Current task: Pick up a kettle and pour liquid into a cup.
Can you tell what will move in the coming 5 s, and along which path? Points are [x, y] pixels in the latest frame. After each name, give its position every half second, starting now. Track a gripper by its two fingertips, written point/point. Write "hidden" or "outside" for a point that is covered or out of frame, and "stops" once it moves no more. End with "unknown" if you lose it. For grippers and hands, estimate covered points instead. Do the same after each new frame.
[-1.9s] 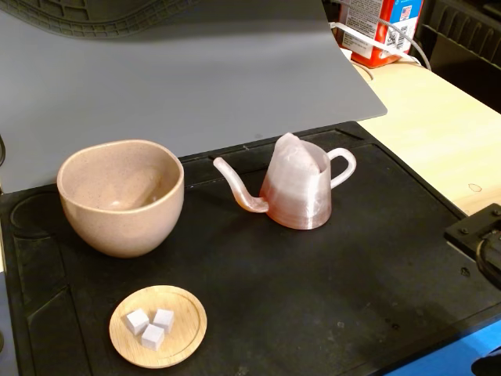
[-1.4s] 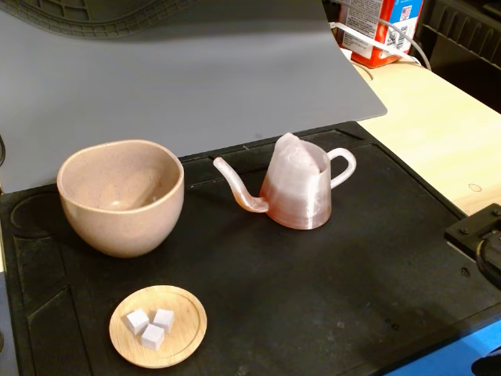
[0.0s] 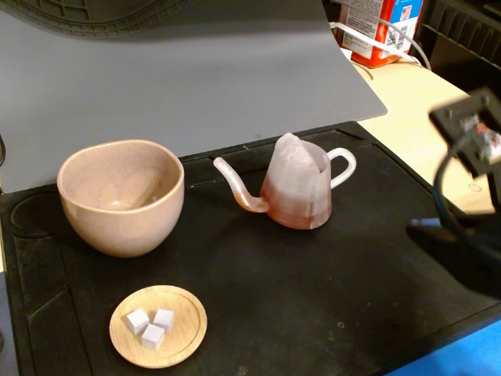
translucent pink kettle: [292, 183] [292, 183] [292, 183] [292, 183] [292, 183] [291, 183] [290, 183] [260, 133] [246, 95] [254, 91] [252, 90]
gripper: [417, 220]/[416, 220] [387, 194]/[386, 194] [367, 163]/[358, 168] [344, 150]/[319, 166] [340, 135]/[316, 151] [338, 141]/[328, 149] [343, 129]/[341, 131] [316, 67]/[314, 69] [300, 23]/[298, 25] outside outside

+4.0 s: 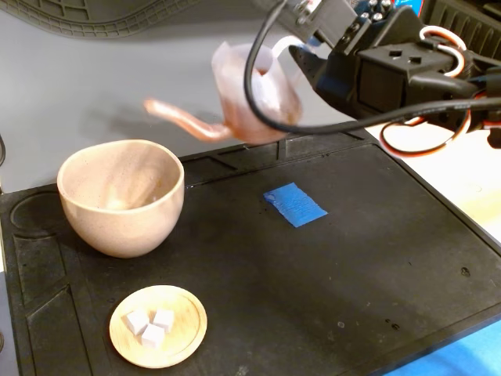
translucent pink kettle: [246, 95] [254, 91] [252, 90] [260, 125] [286, 179] [284, 185] stops
gripper: [300, 23]/[298, 25] outside outside [319, 44]/[317, 46] [340, 122]/[339, 123] [339, 135]/[337, 137] [338, 134]/[337, 135] [336, 128]/[325, 137] [322, 132]/[304, 148] [339, 148]/[320, 164] [412, 93]/[411, 93]

